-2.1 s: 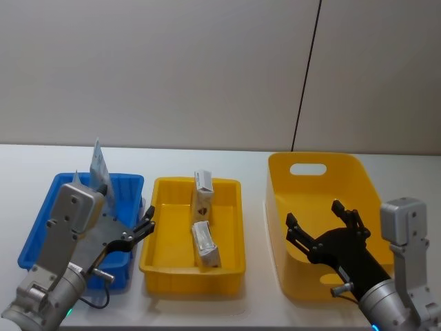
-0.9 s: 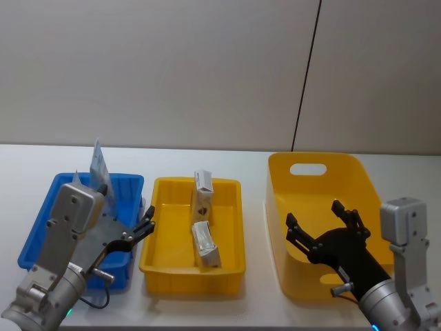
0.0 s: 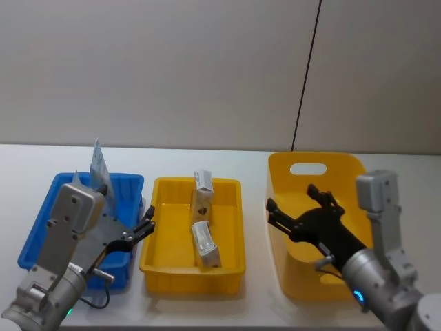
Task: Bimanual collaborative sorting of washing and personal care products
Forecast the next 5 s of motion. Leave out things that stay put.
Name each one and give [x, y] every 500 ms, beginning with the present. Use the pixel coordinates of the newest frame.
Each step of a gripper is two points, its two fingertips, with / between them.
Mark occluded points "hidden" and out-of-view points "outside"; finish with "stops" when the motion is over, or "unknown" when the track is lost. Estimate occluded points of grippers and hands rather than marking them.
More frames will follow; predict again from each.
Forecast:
small white and beige carton: [205, 247] [205, 247] [205, 247] [205, 247] [205, 247] [207, 246] [217, 220] [235, 187] [284, 159] [346, 177] [361, 245]
robot's left gripper: [107, 188]/[151, 210] [107, 188]/[151, 210] [107, 188]/[151, 210] [107, 188]/[151, 210] [107, 188]/[151, 210] [107, 188]/[151, 210] [107, 188]/[151, 210] [107, 188]/[151, 210] [106, 187]/[150, 209] [89, 173]/[134, 192] [66, 164]/[112, 179]
robot's right gripper: [269, 202]/[308, 187] [229, 202]/[267, 188] [202, 215]/[241, 204] [189, 231]/[228, 221] [187, 244]/[219, 236] [201, 247]/[216, 243] [212, 222]/[224, 219] [228, 187]/[240, 183] [281, 158]/[293, 155] [351, 166]/[365, 164] [371, 184]/[405, 181]

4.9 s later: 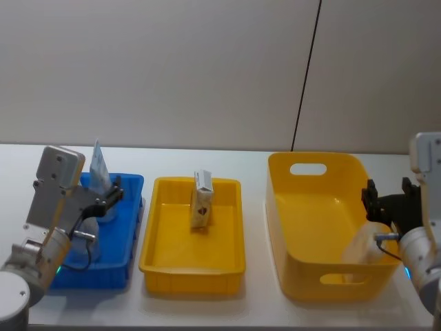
small white and beige carton: [365, 248] [345, 233] [349, 235] stops
light blue refill pouch: [83, 221] [83, 221] [83, 221] [83, 221] [79, 219] [82, 210] [85, 201] [99, 169] [126, 149] [167, 141] [197, 143]
robot's left gripper: [72, 163]/[117, 180] [49, 174]/[95, 186] [41, 192]/[87, 199] [49, 194]/[92, 198] [63, 200]/[85, 201] [67, 203]/[83, 204] [78, 183]/[90, 184] [89, 149]/[101, 151] [118, 129]/[131, 132] [163, 121]/[175, 125] [195, 124]/[207, 129]
robot's right gripper: [371, 182]/[401, 179] [361, 189]/[411, 184] [354, 186]/[405, 178] [352, 184]/[402, 176] [351, 183]/[401, 175] [350, 183]/[400, 175] [350, 183]/[400, 174] [351, 183]/[401, 174] [335, 185]/[384, 174] [298, 190]/[341, 173] [255, 197]/[294, 172]

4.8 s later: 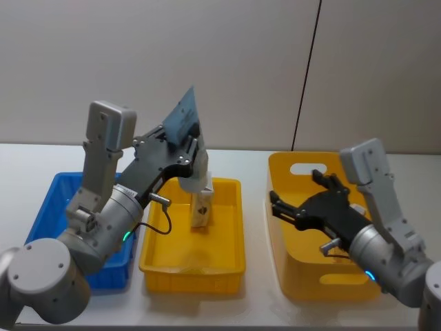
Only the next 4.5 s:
light blue refill pouch: [188, 141] [210, 145] [216, 146] [219, 146] [220, 146] [226, 146] [236, 147] [245, 147] [294, 149] [322, 209]
robot's left gripper: [184, 122]/[196, 127] [207, 125]/[219, 131] [215, 127]/[227, 133] [217, 127]/[229, 133] [218, 127]/[230, 134] [218, 128]/[230, 134] [211, 122]/[239, 137] [202, 119]/[247, 142] stops
robot's right gripper: [271, 194]/[312, 173] [236, 200]/[272, 171] [216, 197]/[248, 164] [208, 194]/[239, 159] [205, 192]/[236, 157] [206, 182]/[225, 160] [214, 175]/[223, 165] [243, 167]/[249, 162] [291, 167]/[298, 163] [333, 178]/[353, 172]

